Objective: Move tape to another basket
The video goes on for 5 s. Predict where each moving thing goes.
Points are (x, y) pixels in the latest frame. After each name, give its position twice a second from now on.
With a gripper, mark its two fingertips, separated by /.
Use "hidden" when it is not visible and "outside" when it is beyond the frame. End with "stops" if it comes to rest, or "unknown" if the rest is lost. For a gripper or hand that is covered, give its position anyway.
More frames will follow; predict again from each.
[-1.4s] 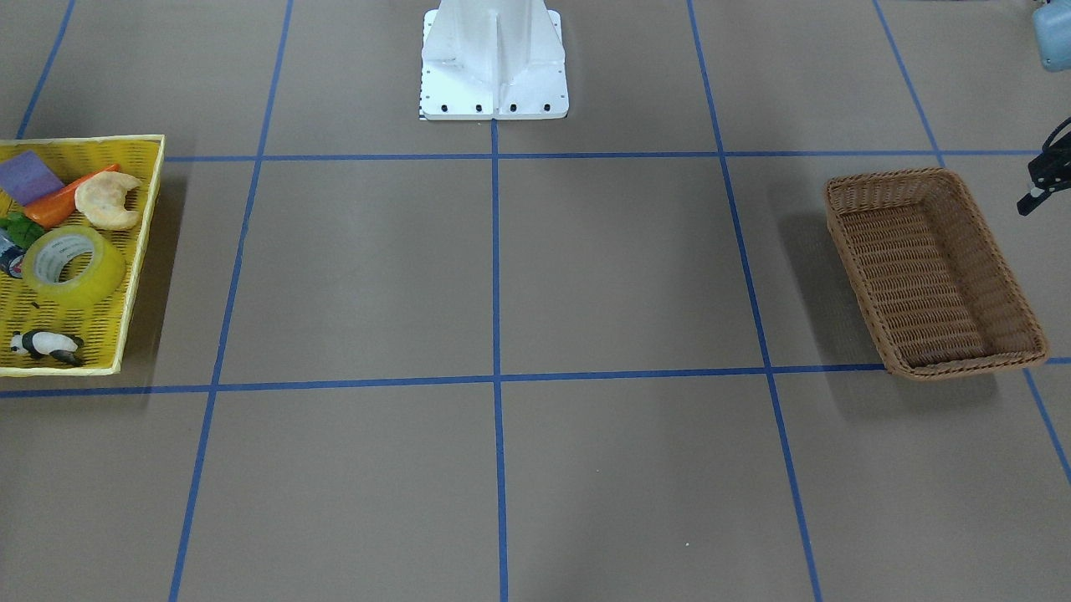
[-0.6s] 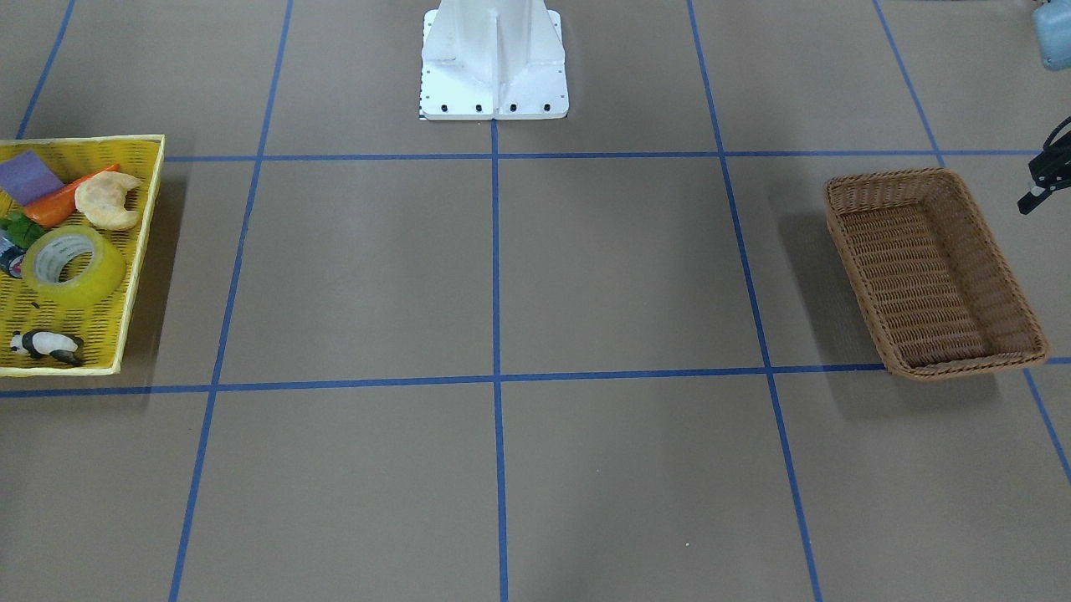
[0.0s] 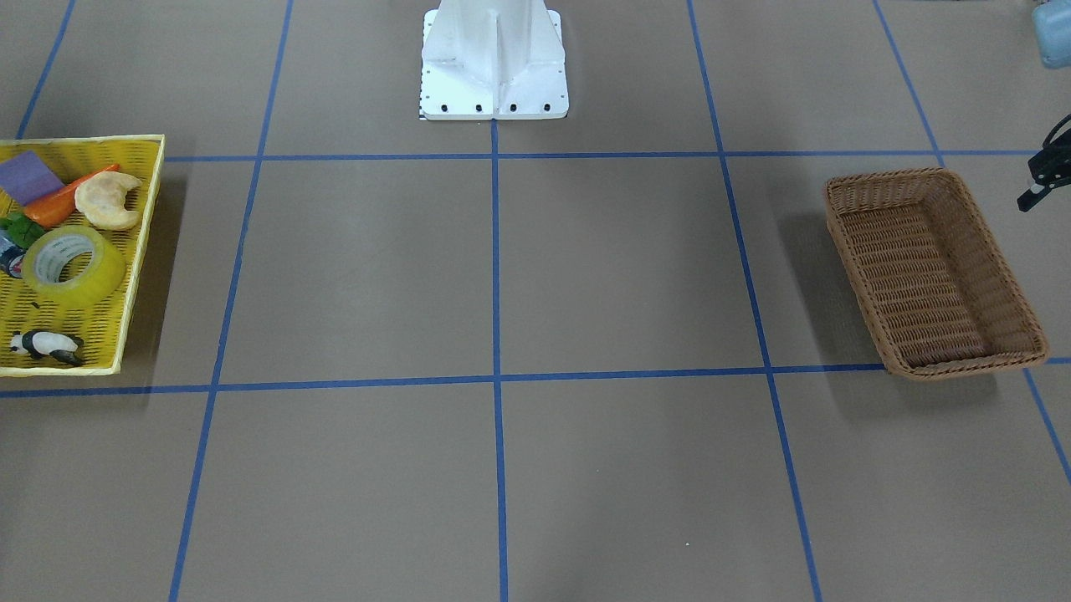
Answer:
yellow tape roll: (74, 266) (74, 266) (74, 266) (74, 266) (74, 266) (74, 266) (92, 270) (111, 274) (147, 263) (251, 193) (290, 156)
robot's left gripper: outside/(1023, 208) outside/(1026, 211) outside/(1046, 220) outside/(1052, 220) outside/(1052, 219) outside/(1051, 218) outside/(1050, 218) outside/(1046, 222) (1050, 241)/(989, 231) (962, 234)/(914, 226) (857, 225)/(816, 211)
robot's right gripper: outside outside outside (19, 266)/outside (68, 266)/(6, 287) (87, 271)/(31, 292) (76, 281)/(61, 287) (63, 276)/(49, 282) (161, 279)/(148, 284) (264, 206)/(253, 213) (289, 139)/(281, 149)

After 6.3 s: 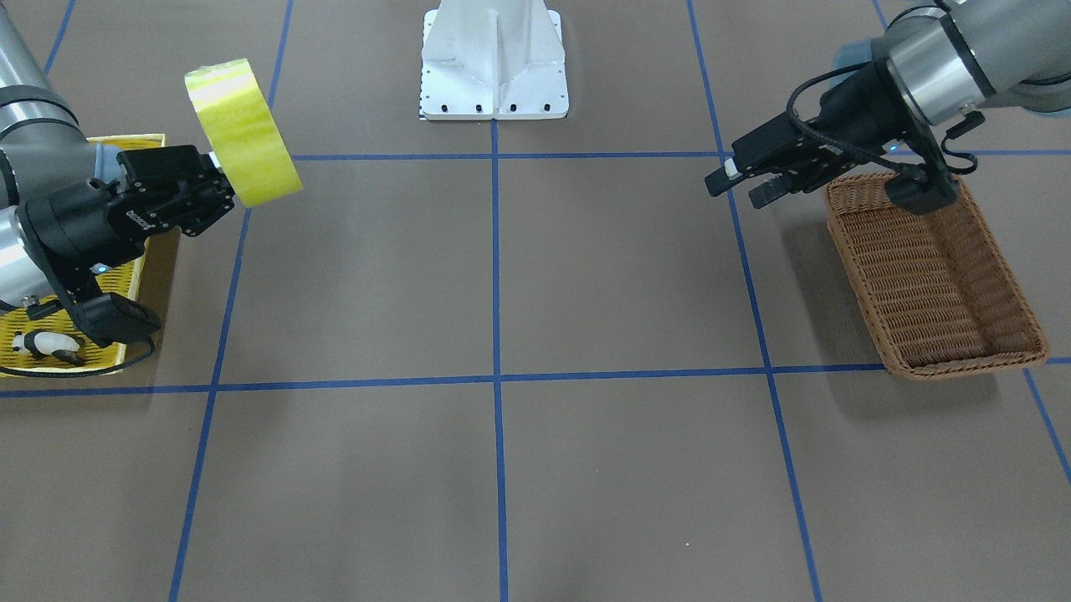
yellow tape roll: (244, 134) (342, 175) (409, 185) (456, 176) (504, 166) (531, 158) (541, 150) (551, 143) (565, 139) (584, 140) (604, 140)
robot's left gripper: (746, 199)/(706, 186) (669, 179)/(633, 163) (620, 178)/(601, 161) (606, 166)/(609, 149) (567, 140)/(574, 120) (558, 132)/(566, 111) (556, 131)/(563, 110) (550, 129)/(554, 117) (552, 121)/(554, 115) (583, 112)/(587, 105) (606, 133)/(608, 125)
robot's right gripper: (266, 162)/(272, 171) (356, 201)/(362, 208) (439, 206)/(442, 213) (486, 188)/(488, 195) (518, 178)/(518, 185) (534, 172)/(534, 179) (550, 160)/(549, 167) (555, 155)/(554, 162) (559, 141)/(555, 165) (519, 132)/(518, 162) (455, 140)/(451, 181)

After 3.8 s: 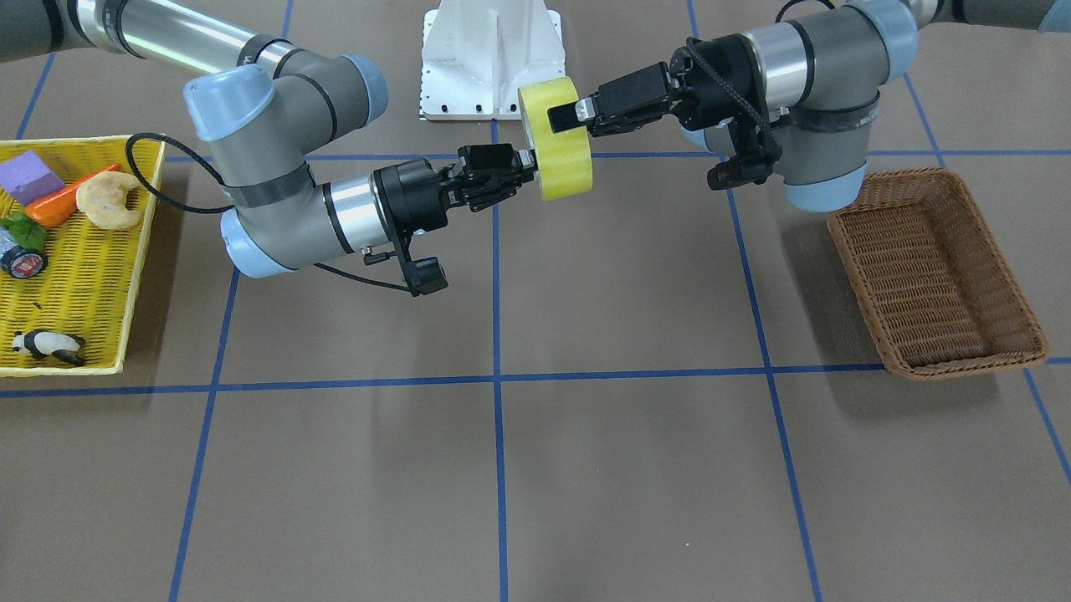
yellow tape roll: (556, 139) (575, 139) (594, 140) (625, 163) (671, 212) (721, 242) (770, 253) (830, 244) (892, 232) (938, 228) (960, 237)
robot's left gripper: (550, 125)/(552, 120) (565, 115)/(568, 109) (593, 116)/(596, 109) (628, 156)/(630, 147) (666, 205)/(664, 196) (709, 236)/(707, 230) (752, 246)/(750, 240) (819, 241)/(816, 237) (880, 226)/(877, 224) (927, 227)/(922, 225) (943, 238)/(936, 237)
robot's right gripper: (562, 149)/(560, 163) (541, 137)/(538, 165) (490, 133)/(488, 167) (410, 150)/(406, 201) (297, 190)/(289, 243) (207, 239)/(196, 263) (168, 267)/(148, 264) (89, 259)/(48, 263) (37, 276)/outside (3, 283)/outside outside

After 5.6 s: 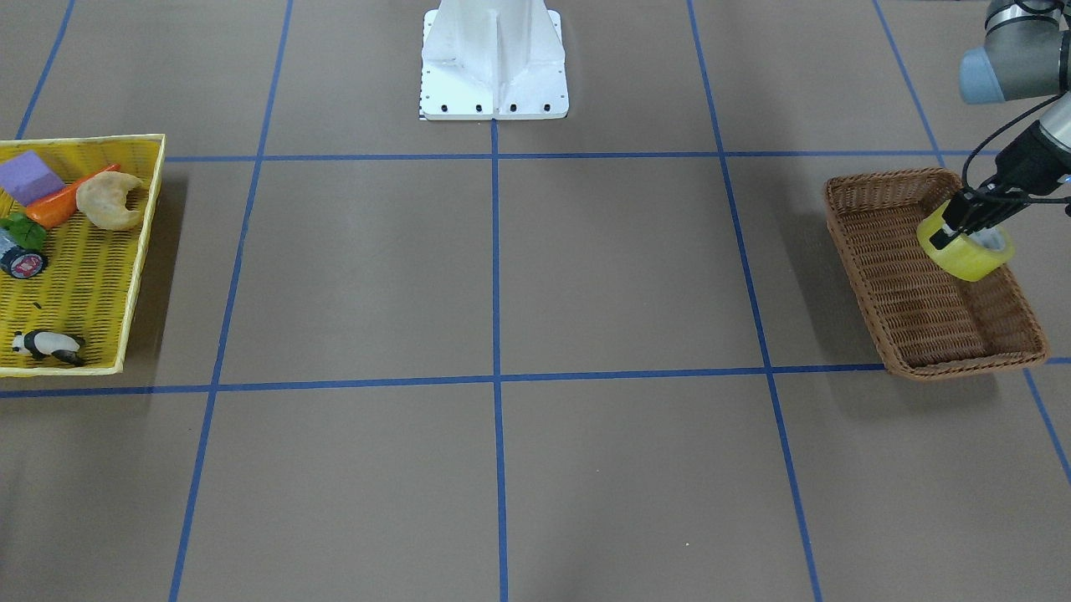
yellow tape roll: (966, 241) (955, 247) (942, 253) (927, 260) (917, 263) stops
robot's left gripper: (937, 246)/(927, 247) (926, 247)/(915, 249) (910, 252)/(899, 253) (904, 259)/(892, 261) (920, 254)/(880, 259) (927, 238)/(876, 240) (994, 219)/(929, 214) (1010, 210)/(943, 201) (1012, 208)/(946, 200) (1008, 211)/(942, 202) (1005, 215)/(938, 205)

